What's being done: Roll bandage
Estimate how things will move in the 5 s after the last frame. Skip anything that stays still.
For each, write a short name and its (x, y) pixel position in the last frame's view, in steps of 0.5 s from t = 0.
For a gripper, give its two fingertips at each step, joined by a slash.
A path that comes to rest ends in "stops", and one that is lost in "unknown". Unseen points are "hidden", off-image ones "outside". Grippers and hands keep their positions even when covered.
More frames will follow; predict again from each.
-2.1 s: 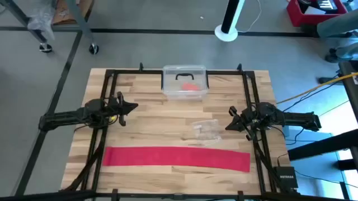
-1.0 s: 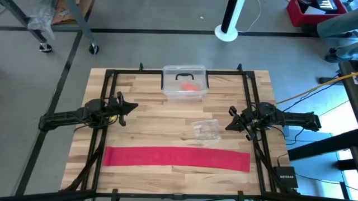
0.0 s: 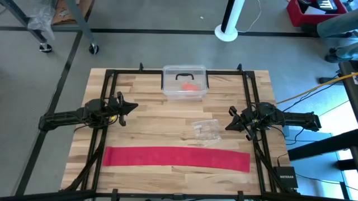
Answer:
robot's left gripper: (139, 105)/(139, 106) (139, 105)/(139, 106) (139, 105)/(139, 106) (138, 103)/(138, 103) (143, 105)/(143, 105) (136, 126)/(136, 126) (121, 142)/(121, 142) (116, 151)/(117, 151) (106, 150)/(110, 153) stops

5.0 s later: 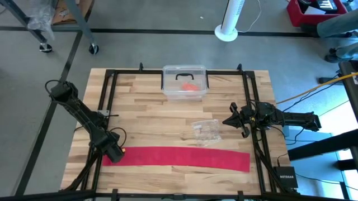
pink elastic bandage: (177, 157) (177, 157) (177, 157) (180, 157) (185, 156) (191, 155) (196, 153) (197, 152) (198, 152) (201, 149) (203, 145)
robot's left gripper: (107, 153)/(110, 155) (107, 153)/(109, 154) (112, 148)/(113, 150) (123, 143)/(124, 144) (134, 136)/(135, 138) (152, 129)/(152, 132) (162, 122)/(163, 124) (163, 120)/(164, 123) (171, 122)/(172, 124) (180, 111)/(182, 113) (183, 111)/(184, 113)
robot's right gripper: (222, 123)/(222, 123) (222, 123)/(222, 123) (222, 123)/(222, 123) (222, 123)/(222, 123) (222, 123)/(222, 123) (222, 123)/(222, 123) (222, 123)/(222, 123) (222, 123)/(222, 123) (222, 123)/(222, 123) (224, 118)/(224, 118) (233, 108)/(233, 108)

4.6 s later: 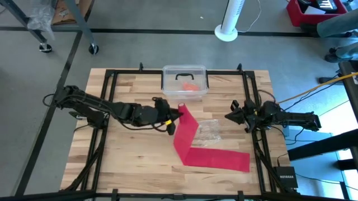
pink elastic bandage: (201, 148) (204, 145) (206, 142) stops
robot's left gripper: (182, 111)/(183, 113) (185, 108)/(186, 109) (186, 100)/(187, 101) (186, 107)/(187, 109) (186, 112)/(187, 114) (186, 113)/(187, 115) (185, 108)/(186, 110) (185, 109)/(186, 111) (185, 109)/(186, 111) (185, 110)/(186, 112) (184, 115)/(185, 117)
robot's right gripper: (225, 116)/(225, 116) (229, 110)/(229, 110) (204, 123)/(204, 123) (196, 123)/(197, 120) (189, 125)/(192, 120) (189, 123)/(190, 120) (197, 129)/(199, 126) (185, 127)/(188, 123) (187, 127)/(189, 123) (185, 124)/(188, 120) (187, 123)/(190, 119)

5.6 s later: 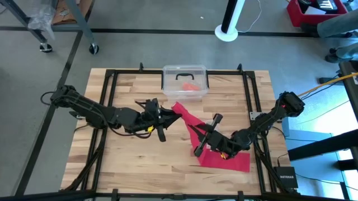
pink elastic bandage: (209, 144) (213, 143) (215, 152) (212, 153) (208, 154) stops
robot's left gripper: (184, 117)/(185, 120) (182, 119)/(182, 121) (173, 127)/(173, 130) (167, 130)/(167, 133) (166, 135)/(167, 137) (166, 143)/(167, 145) (170, 145)/(170, 147) (171, 141)/(172, 145) (169, 140)/(169, 141) (166, 141)/(168, 148) (171, 142)/(173, 148)
robot's right gripper: (188, 122)/(189, 121) (198, 124)/(198, 123) (206, 137)/(206, 137) (201, 139)/(202, 137) (194, 143)/(196, 137) (195, 141)/(197, 134) (196, 143)/(197, 137) (196, 141)/(197, 135) (198, 147)/(199, 140) (198, 151)/(198, 144) (194, 149)/(195, 142)

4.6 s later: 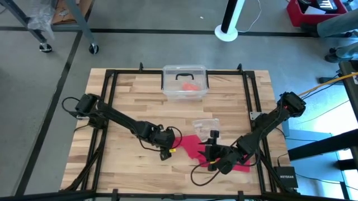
pink elastic bandage: (209, 154) (209, 153) (208, 152) (206, 151) (204, 150) stops
robot's left gripper: (168, 141)/(170, 148) (171, 142)/(173, 147) (167, 133)/(168, 135) (161, 126)/(162, 128) (161, 128)/(161, 130) (161, 129)/(162, 130) (161, 129)/(162, 130) (161, 126)/(162, 128) stops
robot's right gripper: (198, 151)/(198, 144) (194, 149)/(195, 142) (198, 151)/(198, 144) (190, 141)/(192, 133) (186, 146)/(187, 138) (194, 143)/(196, 135) (186, 148)/(186, 142) (183, 168)/(183, 168) (191, 171)/(191, 170) (200, 174)/(198, 166) (202, 184)/(200, 176)

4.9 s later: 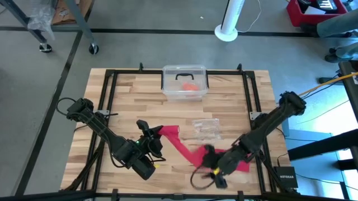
pink elastic bandage: (202, 151) (200, 154) (201, 151) (202, 152) (202, 152) (201, 152) (202, 152) (207, 153) (209, 152) stops
robot's left gripper: (163, 126)/(164, 128) (163, 126)/(164, 128) (163, 126)/(164, 128) (163, 127)/(164, 129) (160, 130)/(160, 132) (160, 129)/(161, 130) (163, 123)/(163, 125) (176, 134)/(177, 136) (181, 134)/(183, 136) (183, 127)/(184, 129) (184, 123)/(185, 125)
robot's right gripper: (202, 179)/(199, 171) (196, 187)/(193, 177) (196, 166)/(195, 157) (191, 158)/(192, 146) (194, 157)/(195, 145) (193, 150)/(194, 138) (192, 127)/(192, 115) (201, 131)/(200, 118) (203, 143)/(199, 131) (205, 144)/(200, 133) (205, 133)/(203, 121)

